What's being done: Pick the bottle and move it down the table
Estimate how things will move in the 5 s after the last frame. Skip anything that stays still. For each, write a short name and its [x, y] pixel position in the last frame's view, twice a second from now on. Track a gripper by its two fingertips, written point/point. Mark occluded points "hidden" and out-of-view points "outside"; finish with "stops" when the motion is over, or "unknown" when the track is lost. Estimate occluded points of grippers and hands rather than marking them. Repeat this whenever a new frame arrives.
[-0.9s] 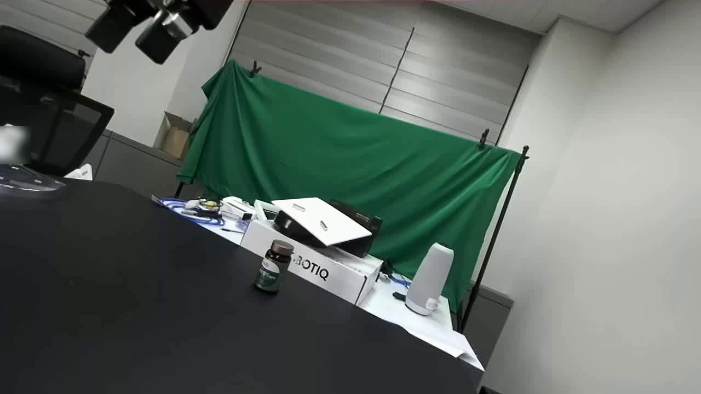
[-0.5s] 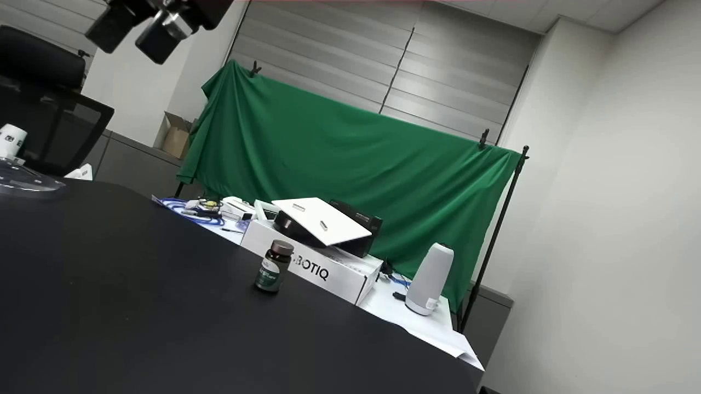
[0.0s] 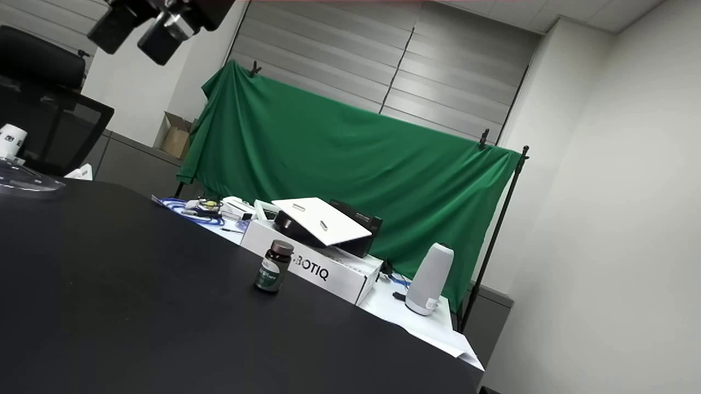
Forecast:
gripper: [152, 56]/[104, 47] [254, 103]/[208, 93] [331, 134]/[292, 125] [347, 140]/[312, 133] [348, 140]/[312, 133] [332, 174]/[301, 164] [311, 214]/[284, 203] [310, 227]/[284, 216] [304, 240]/[278, 229] [298, 253]/[271, 241] [291, 254]/[274, 246]

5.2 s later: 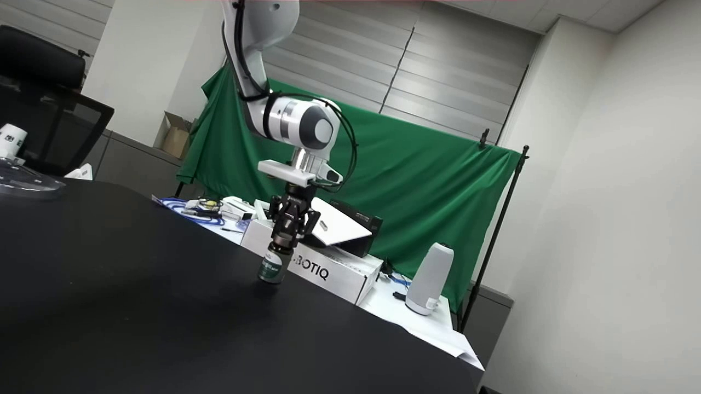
brown bottle with green label: [277, 258] [280, 213] [264, 184] [209, 170] [111, 178] [72, 194] [73, 194] [89, 216] [89, 243] [87, 257] [88, 263]
gripper: [293, 247]/[276, 239] [299, 197]/[282, 190] [289, 169]/[267, 162] [245, 152]/[215, 139] [146, 159]/[104, 142] [117, 172]/[72, 155] [117, 172]/[72, 155] [131, 192]/[88, 179] [121, 223]/[78, 212] [122, 242]/[79, 231] [140, 232]/[78, 216]

